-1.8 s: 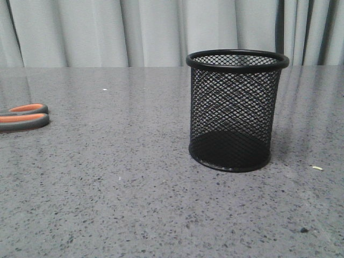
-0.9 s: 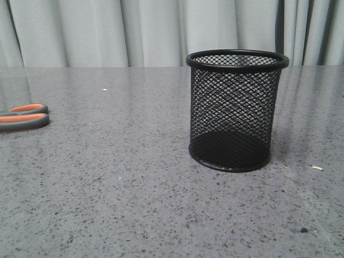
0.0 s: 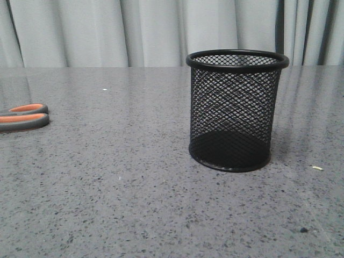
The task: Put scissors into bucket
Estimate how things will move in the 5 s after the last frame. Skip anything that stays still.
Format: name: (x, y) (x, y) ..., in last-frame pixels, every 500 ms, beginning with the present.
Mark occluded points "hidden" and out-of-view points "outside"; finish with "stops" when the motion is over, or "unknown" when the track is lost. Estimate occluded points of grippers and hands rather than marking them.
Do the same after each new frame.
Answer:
scissors with grey and orange handles: (19, 118) (19, 118) (19, 118) (19, 118) (19, 118) (19, 118) (19, 118) (19, 118) (19, 118) (21, 119) (24, 109)

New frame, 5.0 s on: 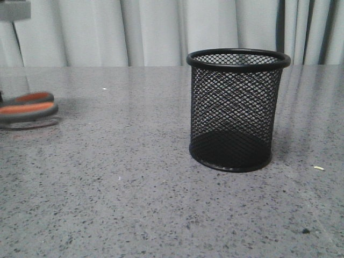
scissors with grey and orange handles: (24, 109) hidden hidden hidden hidden hidden hidden hidden (286, 31) (282, 43) (280, 52)

